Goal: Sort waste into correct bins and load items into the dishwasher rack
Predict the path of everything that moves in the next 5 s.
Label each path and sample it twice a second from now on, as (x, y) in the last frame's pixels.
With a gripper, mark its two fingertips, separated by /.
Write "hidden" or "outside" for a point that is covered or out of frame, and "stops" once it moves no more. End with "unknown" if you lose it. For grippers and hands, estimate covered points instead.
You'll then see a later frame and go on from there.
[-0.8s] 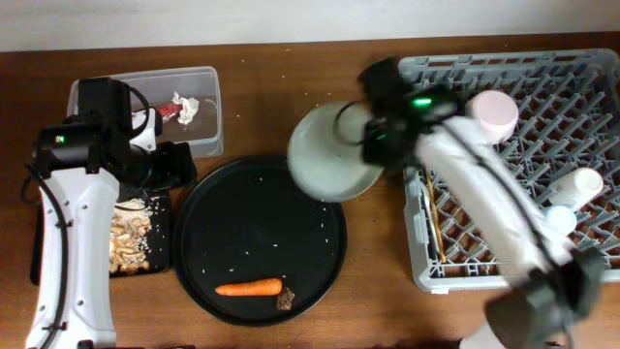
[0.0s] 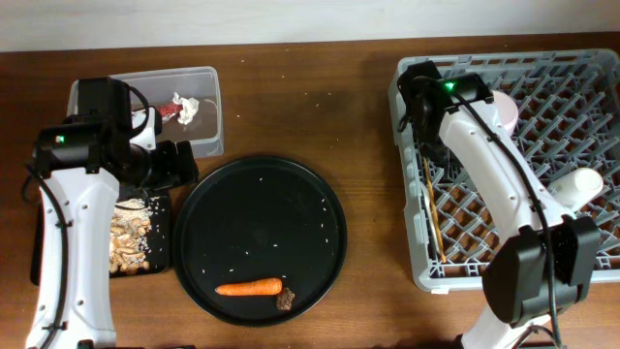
pale grey plate: hidden (487, 147) (467, 149) stops
orange carrot: (250, 288) (250, 288) (250, 288) (252, 283) (190, 233) (133, 233) (116, 246) (115, 246) (114, 246) (112, 244) (110, 242)
brown food scrap: (285, 299) (285, 299) (285, 299) (287, 293) (256, 285) (241, 283) hidden hidden hidden hidden hidden
round black tray: (260, 240) (260, 240) (260, 240) (263, 234) (264, 224) stops
robot's left gripper: (151, 186)/(197, 172) (150, 185)/(198, 172) (172, 200)/(218, 185) (239, 309)/(276, 276) (215, 250)/(223, 243) (109, 254)/(121, 230) (238, 262)/(276, 253) (233, 287)/(253, 283) (135, 225)/(143, 217) (159, 209)/(206, 193) (139, 253)/(196, 245)
robot's right gripper: (460, 156)/(484, 161) (537, 159)/(537, 159) (508, 178)/(519, 181) (453, 209)/(481, 213) (454, 209)/(480, 213) (454, 209)/(480, 214) (454, 208)/(480, 211) (455, 209)/(480, 212) (455, 209)/(480, 213) (446, 197)/(483, 203) (470, 244)/(531, 246)

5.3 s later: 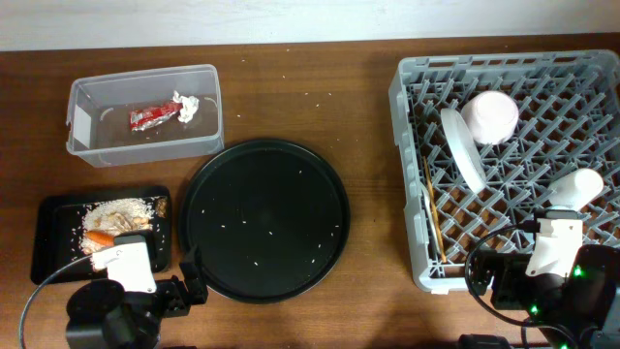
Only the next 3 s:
robot's left gripper: (140, 256)/(197, 248) (140, 257)/(197, 249) (140, 257)/(197, 249) (141, 271)/(198, 262) (125, 215)/(180, 205) (147, 226)/(199, 219) (147, 226)/(199, 219)
robot's right gripper: (471, 243)/(532, 245) (450, 205)/(508, 199) (431, 214)/(483, 207) stops

